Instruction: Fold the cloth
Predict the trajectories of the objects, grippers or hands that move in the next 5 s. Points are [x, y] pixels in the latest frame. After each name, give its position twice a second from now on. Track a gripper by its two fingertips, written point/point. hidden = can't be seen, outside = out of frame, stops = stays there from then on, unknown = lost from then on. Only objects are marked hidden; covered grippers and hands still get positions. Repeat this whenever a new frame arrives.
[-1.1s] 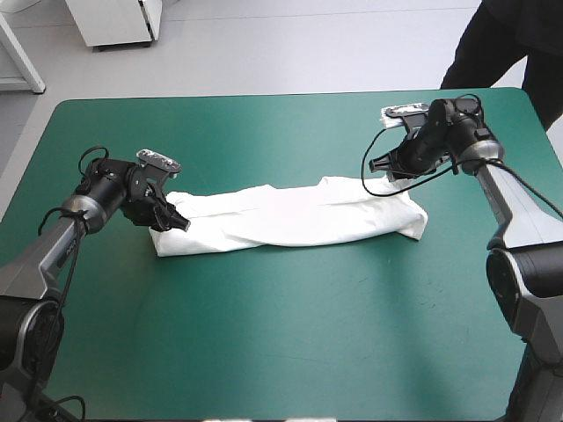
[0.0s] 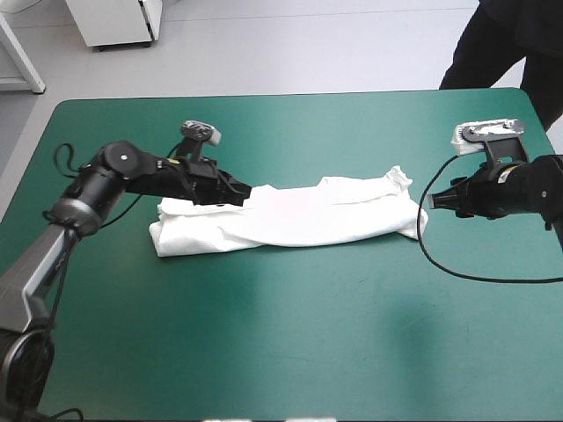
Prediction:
white cloth: [287, 217] [287, 217] [286, 217] [285, 216] [283, 216] [279, 216] [283, 197] [275, 196] [266, 195] [253, 200] [236, 211]
left gripper: [244, 202]/[251, 190] [288, 205]/[285, 201] [292, 209]/[287, 208] [295, 213]/[287, 214] [296, 215]/[288, 218] [296, 215]/[288, 218] [296, 215]/[286, 219] [279, 202]/[271, 202] [261, 187]/[255, 183] [237, 178]/[231, 163] [206, 175]/[198, 142]
right gripper: [429, 202]/[450, 185] [415, 199]/[431, 188] [406, 199]/[415, 184] [397, 199]/[399, 180] [388, 199]/[385, 178] [379, 200]/[374, 180] [373, 155]/[376, 138] [355, 147]/[360, 134] [337, 142]/[342, 133] [297, 154]/[302, 146] [236, 181]/[242, 172]

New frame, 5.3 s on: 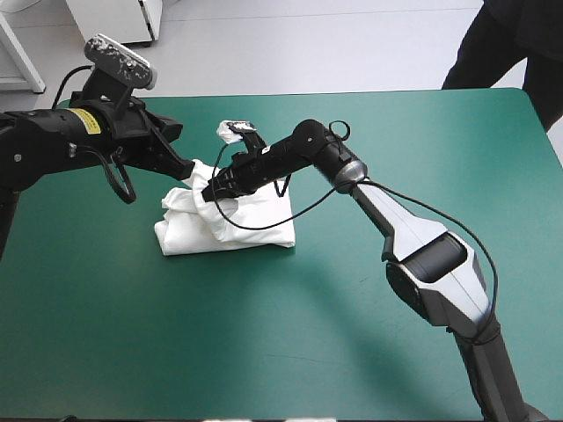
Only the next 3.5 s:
white cloth: [226, 216] [228, 220] [228, 220] [228, 220] [228, 220] [250, 214] [308, 199] [355, 186]
left gripper: [190, 173]/[181, 130] [183, 175]/[175, 129] [169, 193]/[167, 139] [168, 208]/[171, 154] [160, 200]/[160, 151] [155, 195]/[153, 149] stops
right gripper: [203, 196]/[209, 186] [195, 199]/[203, 188] [267, 149]/[267, 136] [308, 186]/[302, 169] [287, 199]/[286, 180] [297, 203]/[297, 184] [357, 195]/[347, 176] [405, 189]/[387, 170]

